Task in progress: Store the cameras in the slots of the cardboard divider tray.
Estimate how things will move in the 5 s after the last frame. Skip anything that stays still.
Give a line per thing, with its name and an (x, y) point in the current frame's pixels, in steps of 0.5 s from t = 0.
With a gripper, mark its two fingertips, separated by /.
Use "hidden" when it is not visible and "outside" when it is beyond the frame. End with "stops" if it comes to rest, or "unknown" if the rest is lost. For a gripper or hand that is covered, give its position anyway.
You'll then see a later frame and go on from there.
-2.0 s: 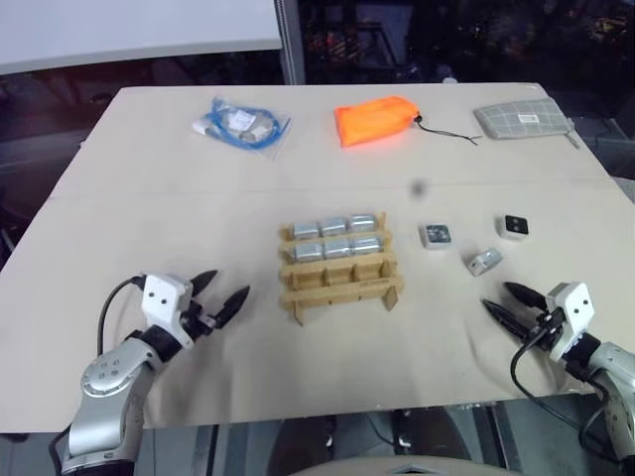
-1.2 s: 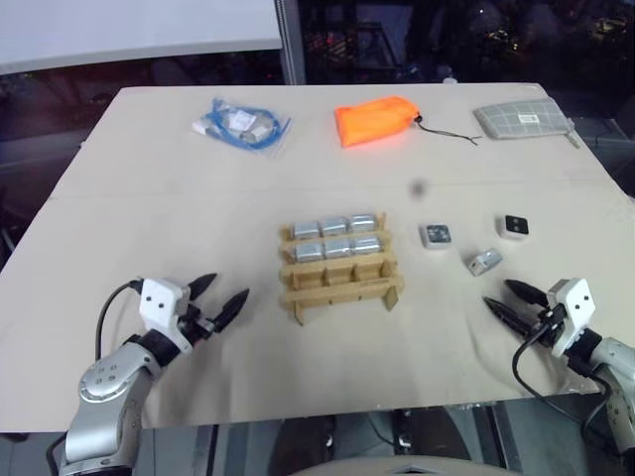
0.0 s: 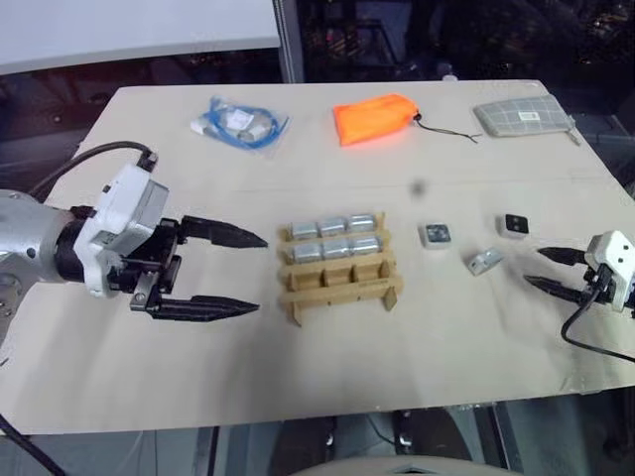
silver camera with black face: (514, 227) (514, 227) (514, 227) (514, 227) (498, 215) (466, 197) (434, 178) (366, 207) (347, 214) (347, 210) (348, 206)
left gripper: (268, 245)/(260, 306) (281, 250)/(267, 315) (272, 254)/(259, 317) (266, 253)/(254, 315) (271, 240)/(266, 291) (284, 214)/(289, 248) (296, 189)/(313, 205) (330, 191)/(352, 198) (339, 188)/(358, 191) (339, 191)/(356, 195) (341, 199)/(356, 203)
right gripper: (537, 250)/(523, 277) (545, 204)/(520, 222) (521, 210)/(502, 223) (511, 214)/(493, 225) (494, 200)/(481, 218) (463, 179)/(450, 206) (433, 157)/(418, 193) (355, 182)/(353, 224) (337, 185)/(339, 231) (337, 183)/(340, 229) (337, 180)/(342, 226)

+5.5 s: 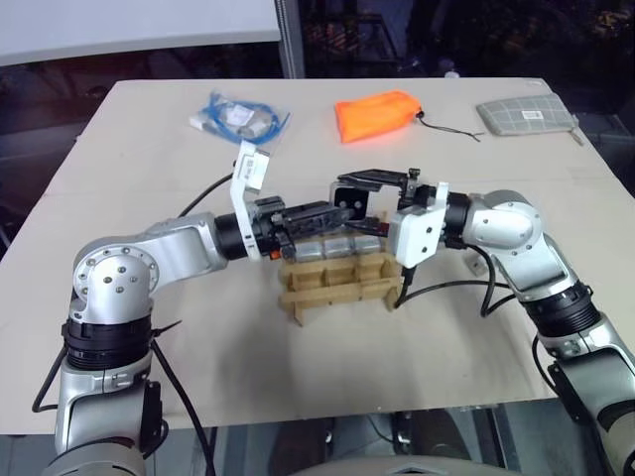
silver camera with black face: (349, 201) (337, 199) (311, 272) (311, 272) (308, 274) (309, 273) (311, 274) (316, 277) stops
left gripper: (342, 206)/(355, 212) (331, 206)/(343, 213) (310, 264)/(323, 285) (310, 263)/(321, 285) (308, 264)/(321, 287) (308, 264)/(321, 285) (306, 261)/(314, 291) (304, 246)/(301, 313) (324, 247)/(331, 299) (308, 246)/(325, 291) (304, 255)/(319, 295)
right gripper: (337, 178)/(344, 223) (397, 174)/(388, 234) (532, 221)/(508, 255) (522, 266)/(509, 305) (500, 258)/(498, 315) (499, 261)/(498, 320) (499, 261)/(496, 318) (496, 259)/(492, 317) (494, 258)/(489, 315) stops

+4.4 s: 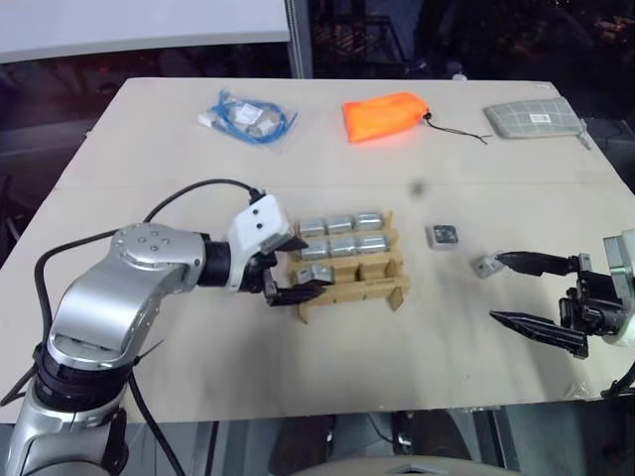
left gripper: (309, 245)/(326, 290) (304, 252)/(320, 297) (307, 270)/(314, 287) (305, 258)/(310, 276) (305, 256)/(308, 280) (306, 251)/(302, 295) (322, 226)/(318, 279) (324, 190)/(322, 249) (318, 190)/(318, 249) (310, 199)/(314, 256) (303, 208)/(310, 263)
right gripper: (494, 257)/(489, 312) (493, 258)/(487, 314) (493, 258)/(486, 313) (490, 260)/(483, 314) (486, 262)/(477, 317) (487, 260)/(477, 314) (488, 260)/(478, 313) (518, 247)/(496, 287) (522, 249)/(496, 284) (518, 256)/(491, 288) (514, 263)/(485, 293)

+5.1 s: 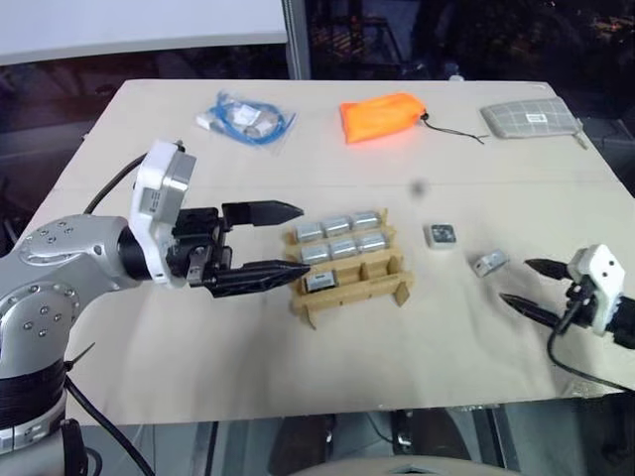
small silver camera: (491, 265) (486, 262) (486, 262) (482, 257) (453, 259) (409, 264) (364, 269) (350, 274) stops
left gripper: (305, 212)/(312, 267) (285, 245)/(288, 306) (282, 246)/(281, 311) (284, 248)/(282, 315) (281, 248)/(279, 315) (275, 248)/(274, 312) (269, 247)/(270, 310) stops
right gripper: (524, 261)/(498, 295) (515, 227)/(510, 270) (491, 235)/(497, 277) (485, 244)/(489, 265) (456, 249)/(459, 266) (411, 251)/(413, 272) (366, 254)/(366, 278) (356, 251)/(370, 291) (385, 232)/(395, 277) (435, 207)/(428, 245) (440, 211)/(431, 242)

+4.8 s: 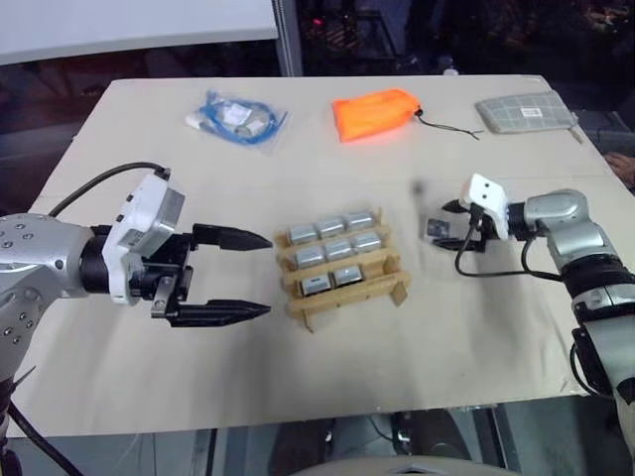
silver camera with glossy face: (437, 231) (436, 229) (379, 217) (351, 221) (351, 224) (371, 212) (372, 231) (378, 244) (387, 252) (389, 258) (385, 264)
left gripper: (273, 245)/(271, 308) (269, 245)/(269, 308) (316, 225)/(331, 258) (342, 217)/(356, 231) (353, 214)/(364, 223) (372, 203)/(383, 213) (367, 221)/(383, 234) (373, 236)/(389, 248) (381, 244)/(396, 256) (384, 246)/(397, 263) (379, 241)/(396, 276)
right gripper: (442, 207)/(432, 242) (439, 217)/(431, 242) (379, 198)/(368, 232) (346, 199)/(340, 238) (346, 192)/(339, 244) (427, 173)/(404, 223) (486, 238)/(468, 282) (483, 254)/(474, 304) (485, 260)/(477, 311) (487, 253)/(478, 305) (490, 247)/(479, 297)

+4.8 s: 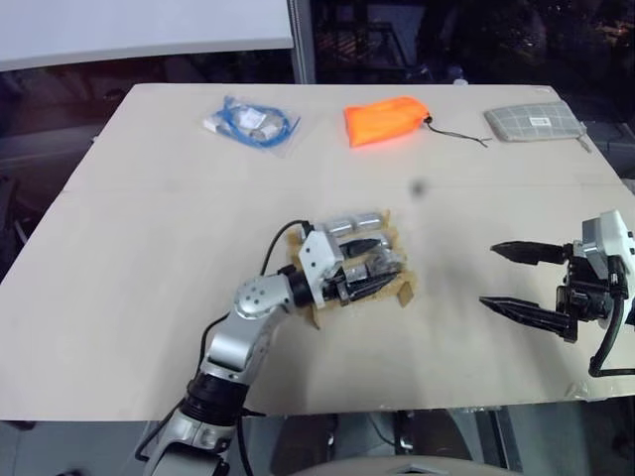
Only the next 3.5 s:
left gripper: (382, 241)/(399, 274) (374, 242)/(392, 279) (369, 243)/(388, 285) (369, 245)/(383, 279) (370, 247)/(379, 272) (372, 250)/(376, 276) (375, 243)/(377, 292) (365, 203)/(376, 250)
right gripper: (490, 248)/(479, 298) (491, 245)/(478, 295) (491, 242)/(477, 292) (492, 242)/(476, 290) stops

